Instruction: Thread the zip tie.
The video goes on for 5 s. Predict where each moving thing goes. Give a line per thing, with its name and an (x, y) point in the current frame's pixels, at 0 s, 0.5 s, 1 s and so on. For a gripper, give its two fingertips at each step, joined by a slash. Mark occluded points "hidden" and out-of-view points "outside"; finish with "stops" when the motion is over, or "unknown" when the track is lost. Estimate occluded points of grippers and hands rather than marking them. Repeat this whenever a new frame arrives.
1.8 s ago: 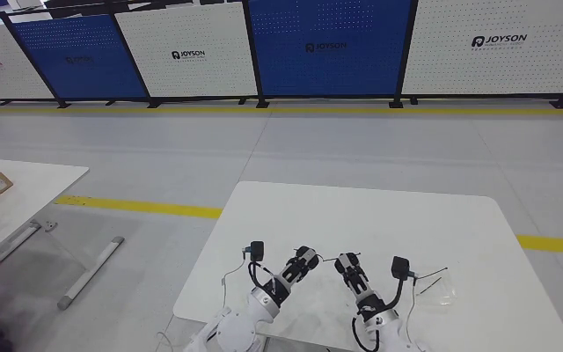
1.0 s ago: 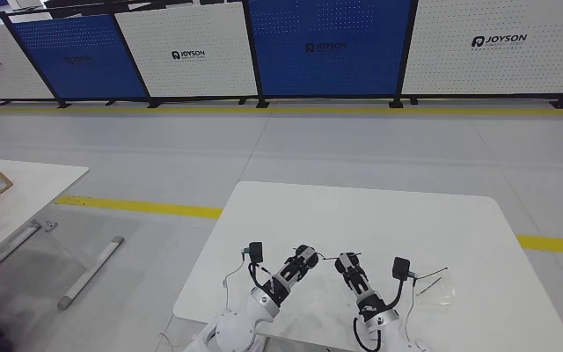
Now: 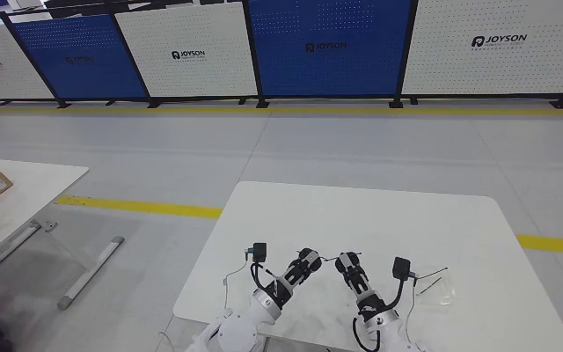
black zip tie: (342, 257) (341, 258) (341, 257) (339, 256) (336, 256) (334, 257) (331, 257) (330, 258) (332, 259) stops

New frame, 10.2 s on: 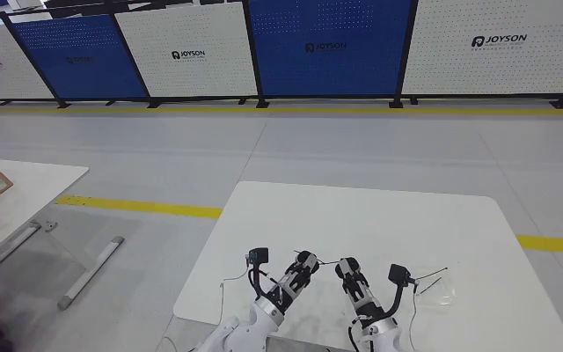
black zip tie: (308, 255) (310, 256) (309, 253) (308, 247) (308, 244) (311, 244) (314, 244) (319, 247) (322, 249) stops
black zip tie: (334, 262) (334, 262) (334, 258) (334, 251) (333, 247) (336, 245) (339, 244) (346, 247) (349, 249) stops
robot's left gripper: (316, 253)/(317, 253) (322, 257)/(322, 257) (316, 251)/(316, 251) (314, 246)/(315, 246) (310, 239)/(310, 238) (314, 240)/(314, 240) (316, 241)/(316, 241) (323, 243)/(323, 243) (326, 244)/(326, 243) (328, 247)/(328, 246) (330, 249)/(330, 249)
robot's right gripper: (340, 258)/(341, 258) (339, 258)/(339, 258) (338, 255)/(345, 260) (344, 260)/(354, 273) (337, 263)/(369, 266) (332, 267)/(371, 266) (327, 272)/(370, 264) (329, 266)/(371, 259) (329, 259)/(352, 255) (329, 260)/(346, 256) (332, 257)/(345, 254)

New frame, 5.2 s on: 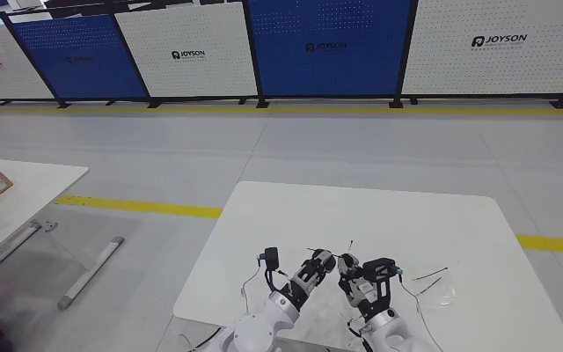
black zip tie: (347, 252) (353, 255) (355, 256) (356, 256) (357, 259) (351, 259) (351, 260) (353, 262) (351, 265) (349, 269) (341, 264)

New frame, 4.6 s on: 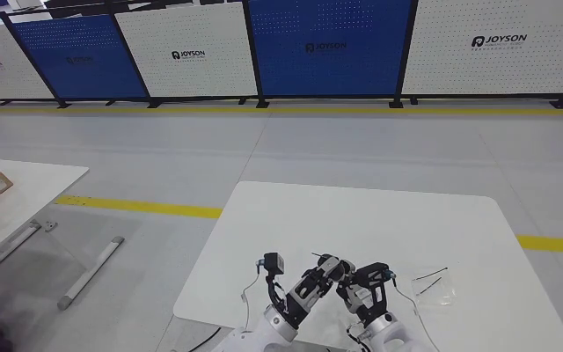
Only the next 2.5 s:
black zip tie: (330, 259) (324, 252) (319, 246) (306, 238) (297, 235) (296, 235)
black zip tie: (348, 269) (339, 263) (330, 256) (316, 247) (307, 243) (305, 243)
robot's left gripper: (339, 256)/(339, 255) (331, 249)/(331, 249) (321, 240)/(321, 240) (310, 234)/(310, 233) (298, 230)/(298, 230) (298, 231)/(298, 230)
robot's right gripper: (335, 262)/(336, 262) (336, 260)/(348, 257) (341, 267)/(381, 259) (352, 262)/(390, 257) (455, 254)/(466, 263) (462, 256)/(468, 268)

